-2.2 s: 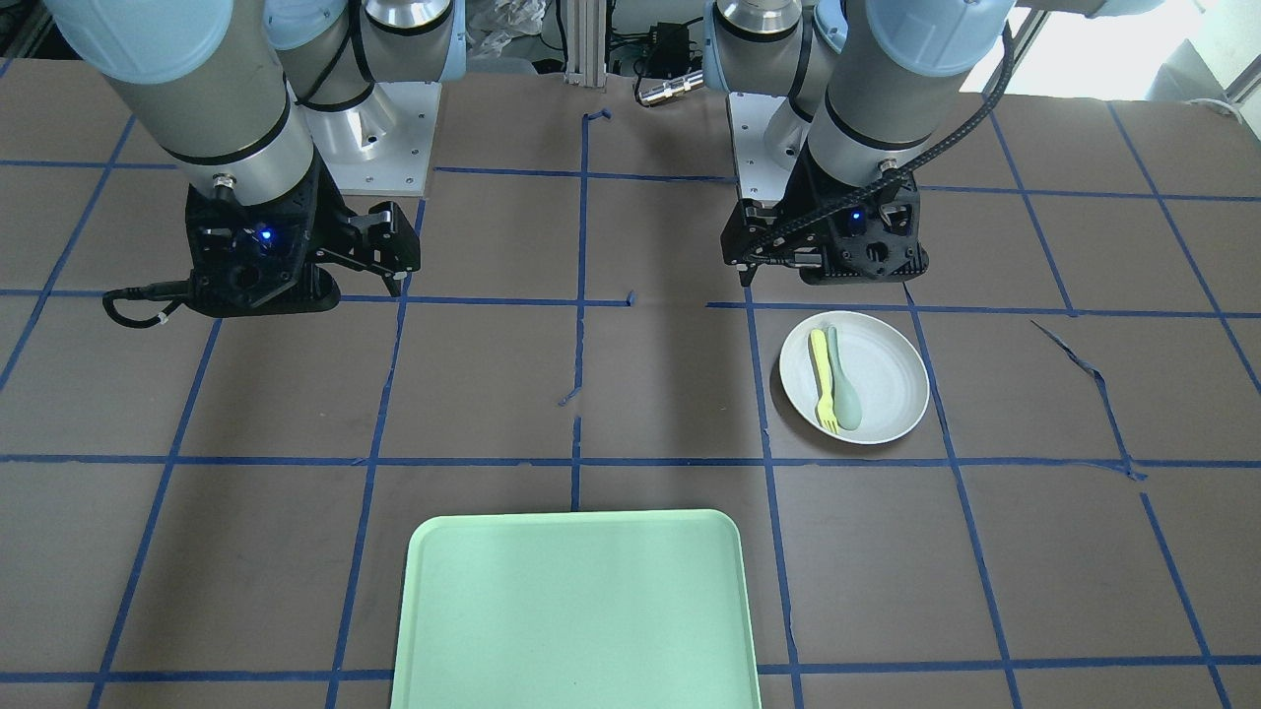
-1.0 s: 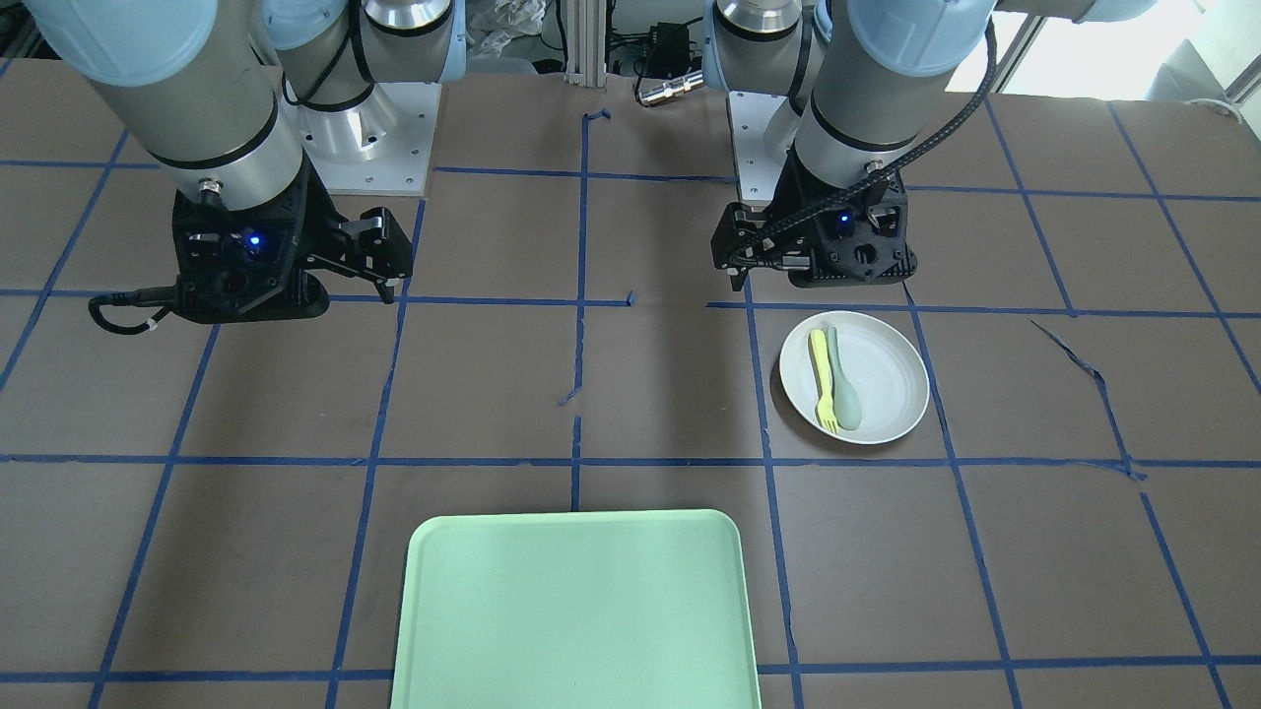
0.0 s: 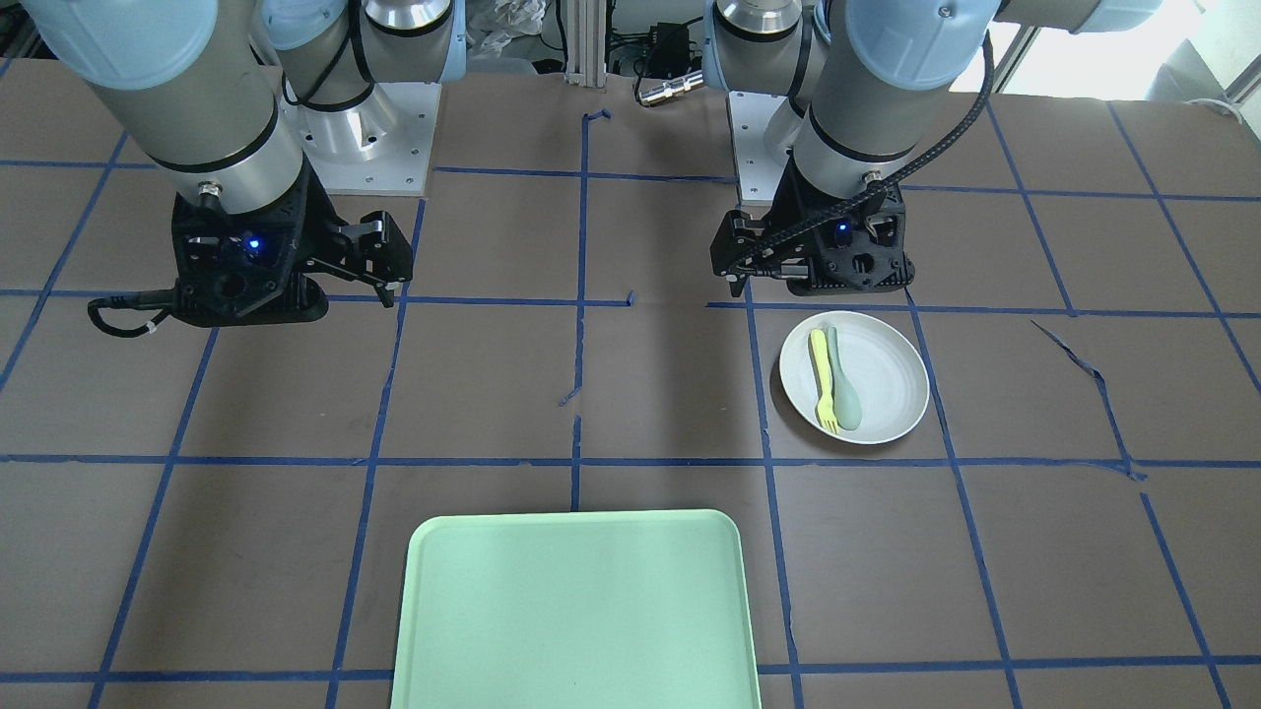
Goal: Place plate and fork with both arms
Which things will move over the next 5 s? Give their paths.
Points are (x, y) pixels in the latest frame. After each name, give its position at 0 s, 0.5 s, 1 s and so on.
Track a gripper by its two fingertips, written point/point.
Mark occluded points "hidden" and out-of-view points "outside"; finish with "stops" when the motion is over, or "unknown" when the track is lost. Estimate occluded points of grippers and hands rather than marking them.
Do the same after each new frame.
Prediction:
white round plate: (853, 376) (853, 376) (853, 376) (853, 376) (853, 376) (856, 377) (864, 378) (872, 380) (879, 390) (827, 438) (711, 525)
yellow plastic fork: (822, 380) (822, 380) (822, 380) (822, 380) (822, 380) (825, 381) (833, 382) (842, 384) (847, 396) (795, 445) (681, 532)
pale green spoon: (841, 380) (841, 380) (841, 380) (841, 380) (841, 380) (844, 380) (853, 381) (862, 382) (867, 391) (815, 436) (703, 518)
robot's left gripper: (825, 286)/(739, 292) (837, 287)/(749, 293) (891, 300)/(806, 308) (991, 350)/(918, 350) (971, 372)/(920, 364) (943, 385)/(902, 375) (928, 382)/(908, 376) (937, 381)/(933, 380) (951, 393)/(948, 392) (855, 477)/(852, 477) (727, 578)/(724, 578)
robot's right gripper: (387, 300)/(284, 306) (389, 306)/(287, 312) (388, 313)/(286, 318) (389, 315)/(287, 321) (391, 318)/(291, 323) (394, 323)/(296, 328) (397, 325)/(299, 330) stops

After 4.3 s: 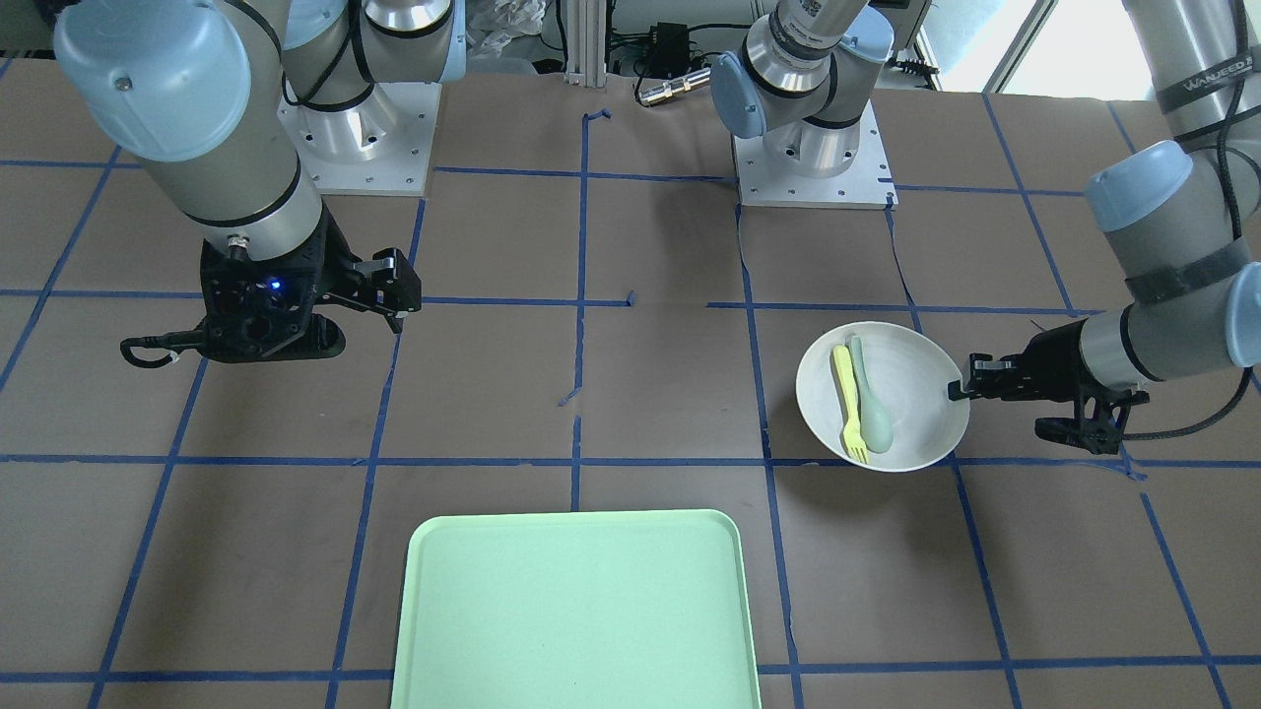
white round plate: (883, 396) (766, 483) (650, 571) (589, 613) (578, 613) stops
yellow plastic fork: (849, 404) (735, 490) (621, 577) (562, 619) (552, 620) stops
pale green spoon: (869, 396) (757, 479) (644, 561) (586, 601) stops
robot's left gripper: (919, 426)/(916, 425) (777, 537)/(774, 537) (699, 596)/(696, 595) (674, 606)/(671, 606) (663, 608)/(658, 607) (726, 604)/(663, 593) (850, 533)/(772, 528) (893, 493)/(816, 488) (887, 479)/(811, 473) stops
robot's right gripper: (396, 325)/(298, 330) (400, 323)/(304, 329) (403, 323)/(308, 328) (404, 322)/(310, 328) (404, 323)/(309, 328) (402, 379)/(305, 386) (434, 536)/(343, 543) (503, 615)/(453, 619) (544, 614)/(502, 618) (558, 611)/(519, 614) (554, 612)/(515, 614)

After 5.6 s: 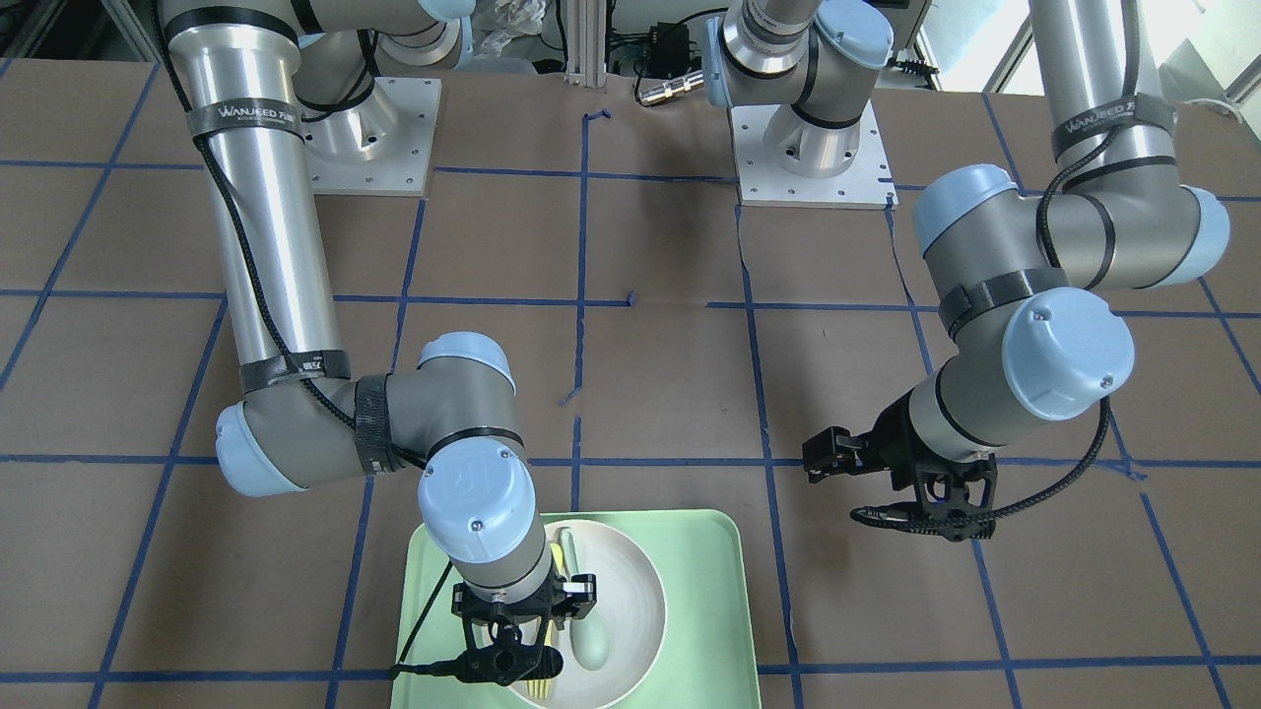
yellow plastic fork: (548, 620) (548, 620) (530, 624) (502, 631) (477, 636) (467, 633) (462, 631) (473, 633) stops
robot's left gripper: (891, 479)/(815, 474) (892, 479)/(817, 473) (893, 478)/(817, 473) (902, 480)/(826, 474) (904, 481)/(828, 474) (898, 479)/(822, 472) (896, 477)/(821, 471) (899, 472)/(822, 466) (890, 436)/(810, 430) (891, 360)/(808, 360) (866, 322)/(781, 325)
robot's right gripper: (559, 620)/(517, 623) (558, 620)/(519, 623) (542, 620)/(533, 621) (533, 619)/(526, 620) (481, 632)/(473, 633) (468, 635)/(462, 636) (469, 635)/(457, 636) (480, 627)/(409, 634) (448, 538)/(357, 547) (419, 372)/(321, 379) (414, 310)/(313, 313)

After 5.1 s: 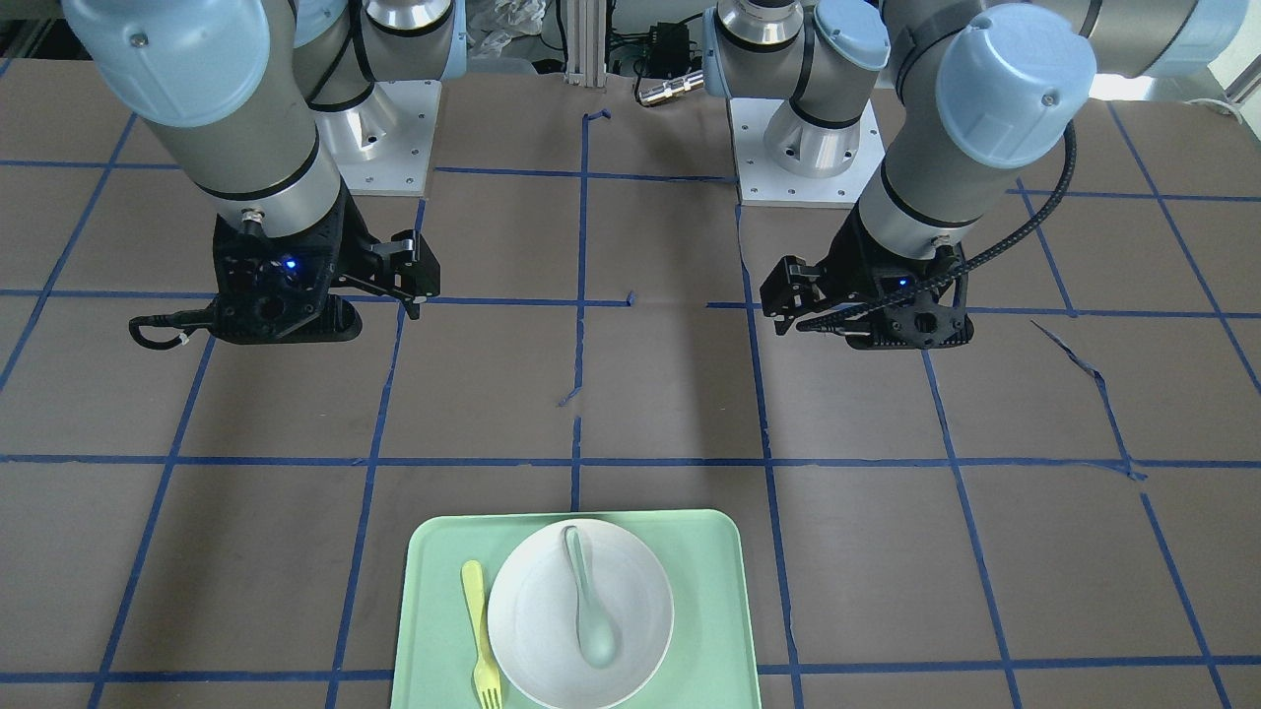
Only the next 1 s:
robot's left gripper: (865, 318)/(780, 322) (884, 283)/(796, 289) (868, 283)/(781, 290)

